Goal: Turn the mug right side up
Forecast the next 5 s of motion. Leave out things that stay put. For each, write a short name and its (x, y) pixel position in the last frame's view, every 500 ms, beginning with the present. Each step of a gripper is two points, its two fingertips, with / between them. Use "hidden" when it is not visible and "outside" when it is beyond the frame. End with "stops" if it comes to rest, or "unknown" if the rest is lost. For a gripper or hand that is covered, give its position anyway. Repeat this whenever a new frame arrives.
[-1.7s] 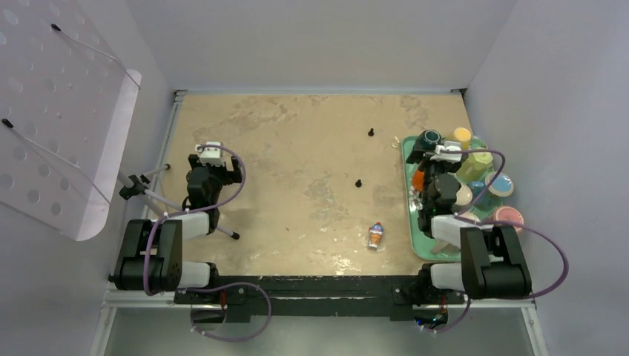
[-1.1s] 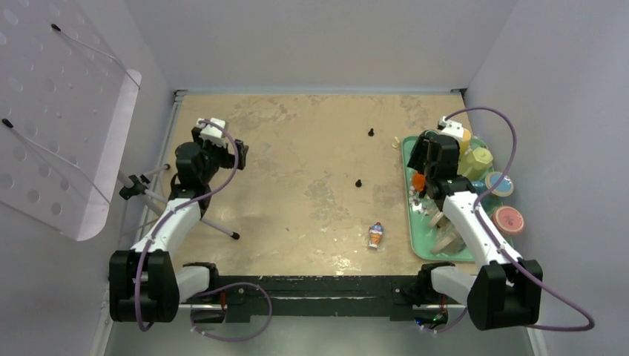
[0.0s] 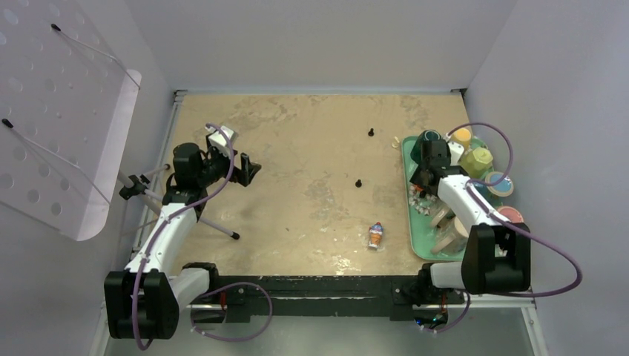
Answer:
orange mug: (421, 181) (422, 172) (364, 156) (297, 140) (283, 132) (260, 138) (246, 153) (247, 159) stops
dark green mug: (426, 148) (426, 148) (426, 148) (426, 148) (426, 148) (426, 148) (426, 148) (426, 148) (426, 148) (425, 153) (423, 161)
robot's left gripper: (238, 152)/(259, 165) (239, 154)/(260, 167) (258, 154)/(270, 168) (277, 141)/(285, 151) (287, 143)/(287, 143) (260, 148)/(262, 149) (248, 163)/(249, 164) (250, 165)/(254, 171) (251, 156)/(259, 167) (252, 162)/(260, 172) (253, 163)/(260, 173)
robot's right gripper: (420, 182)/(435, 190) (425, 186)/(426, 186) (388, 142)/(390, 142) (303, 162)/(304, 161) (290, 155)/(291, 154) (377, 126)/(397, 134) (417, 149)/(438, 160) (427, 129)/(452, 140) (432, 112)/(451, 120) (427, 138)/(439, 142) (421, 141)/(440, 145)

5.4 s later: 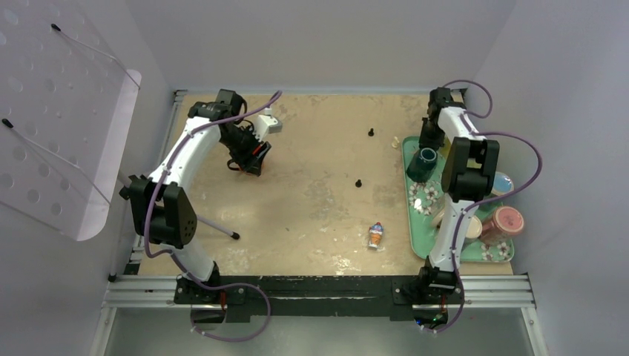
dark green mug: (422, 164) (413, 153) (346, 151) (307, 155) (294, 158) (282, 167) (275, 164) stops
tall cream mug with coral pattern: (453, 202) (453, 202) (453, 202) (453, 202) (453, 202) (453, 202) (453, 202) (452, 201) (445, 200) (438, 199) (440, 197)
robot's left gripper: (253, 164)/(260, 174) (259, 166)/(265, 175) (281, 149)/(287, 162) (290, 148)/(292, 158) (290, 155)/(290, 156) (286, 171)/(287, 171) (281, 169)/(282, 171) (280, 159)/(287, 171) (280, 152)/(287, 166) (281, 156)/(288, 170) (282, 159)/(289, 173)
robot's right gripper: (424, 153)/(427, 153) (429, 126)/(432, 126) (335, 118)/(338, 116) (288, 126)/(290, 124) (288, 128)/(305, 116) (400, 121)/(426, 131) (429, 141)/(455, 157) (455, 158)/(477, 182) (456, 167)/(475, 189) (430, 149)/(455, 164) (437, 166)/(463, 185)

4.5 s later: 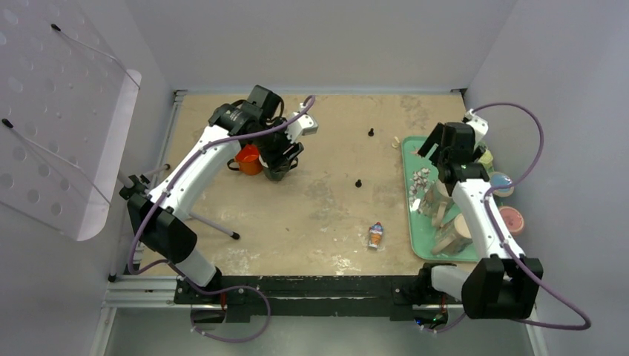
tall cream mug with coral pattern: (438, 199) (440, 197) (441, 195) (441, 189) (440, 180) (440, 180) (440, 179) (437, 175) (432, 169) (416, 150) (378, 127)
robot's left gripper: (281, 156)/(288, 170) (282, 159)/(289, 173) (284, 159)/(291, 174) (284, 160)/(290, 175) (284, 161)/(290, 176) (282, 166)/(287, 183) (283, 167)/(288, 183) (282, 167)/(288, 184) (282, 167)/(287, 183) (283, 167)/(288, 184) (296, 150)/(301, 173)
robot's right gripper: (430, 149)/(455, 164) (437, 167)/(462, 186) (433, 160)/(456, 179) (426, 141)/(446, 160) (442, 139)/(472, 153) (450, 176)/(481, 167) (444, 184)/(461, 176) (438, 178)/(448, 173) (439, 176)/(443, 174) (441, 168)/(445, 166) (381, 134)/(385, 131)

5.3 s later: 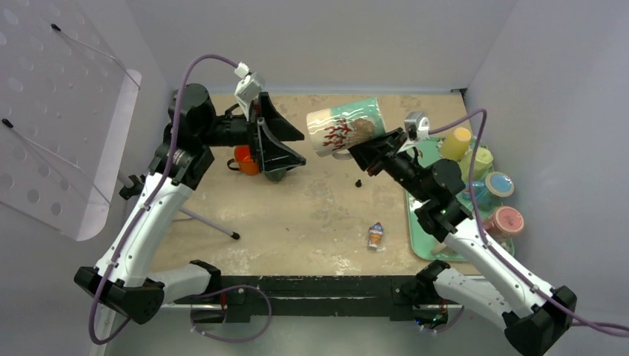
tall cream mug with coral pattern: (345, 127) (319, 126) (277, 165) (234, 187) stops
yellow mug: (455, 144) (455, 144) (455, 144) hidden hidden (455, 144) (454, 147) (453, 147) (446, 147) (395, 126) (340, 126)
robot's left gripper: (304, 137)/(305, 158) (314, 135)/(314, 136) (268, 177)/(269, 180) (231, 199)/(233, 202) (230, 187)/(235, 199) (229, 177)/(237, 195) (234, 180)/(242, 198) (236, 183)/(243, 201) (246, 181)/(253, 199) (281, 167)/(287, 183) (307, 138)/(308, 141)
robot's right gripper: (344, 138)/(347, 135) (318, 137)/(321, 133) (360, 136)/(388, 130) (404, 137)/(434, 144) (435, 136)/(462, 151) (455, 111)/(481, 123) (449, 134)/(474, 141) (449, 133)/(469, 139) (441, 134)/(461, 141) (393, 113)/(413, 116) (341, 117)/(354, 113)

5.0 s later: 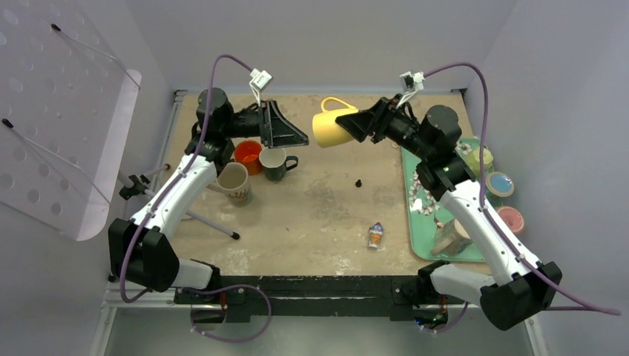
yellow mug: (335, 126) (312, 128) (281, 174) (263, 199) stops
lime green faceted mug: (474, 164) (474, 164) (474, 164) (474, 164) hidden (472, 166) (471, 166) (451, 158) (367, 125) (313, 129) (313, 149)
robot's left gripper: (308, 137)/(308, 140) (308, 135)/(308, 136) (282, 182)/(283, 184) (267, 209)/(268, 211) (264, 203)/(268, 214) (267, 190)/(271, 205) (266, 193)/(270, 208) (270, 185)/(276, 201) (295, 156)/(301, 175) (302, 146)/(304, 153) (308, 158)/(310, 162)
robot's right gripper: (339, 118)/(351, 114) (309, 126)/(319, 121) (390, 106)/(417, 114) (420, 130)/(448, 142) (460, 144)/(486, 160) (475, 148)/(499, 164) (467, 154)/(487, 164) (447, 146)/(468, 155) (362, 111)/(383, 108) (302, 131)/(315, 122) (322, 130)/(344, 127)

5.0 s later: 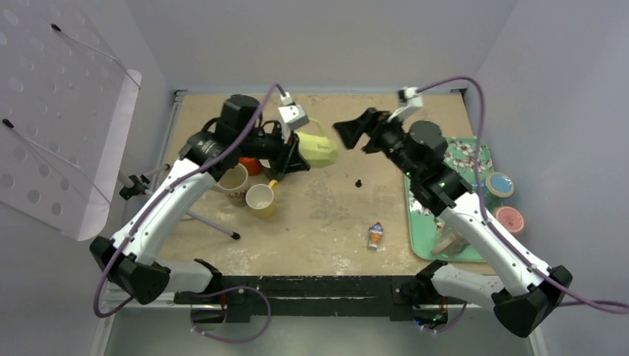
lime green faceted mug: (313, 150) (311, 209) (310, 239) (310, 240) (306, 234) (333, 158) (342, 150) (337, 154) stops
robot's left gripper: (308, 162)/(310, 166) (284, 202)/(284, 202) (285, 196)/(285, 196) (275, 185)/(279, 195) (272, 185)/(277, 194) (262, 175)/(272, 194) (258, 173)/(268, 192) (258, 174)/(268, 192) (259, 174)/(270, 193) (263, 177)/(273, 196) (265, 180)/(274, 198)
robot's right gripper: (336, 124)/(359, 123) (413, 122)/(442, 135) (346, 157)/(372, 155) (318, 235)/(334, 230) (308, 237)/(309, 237) (320, 158)/(321, 158) (339, 154)/(339, 153) (330, 163)/(335, 157) (334, 128)/(359, 112) (446, 139)/(472, 158) (462, 165)/(470, 189)

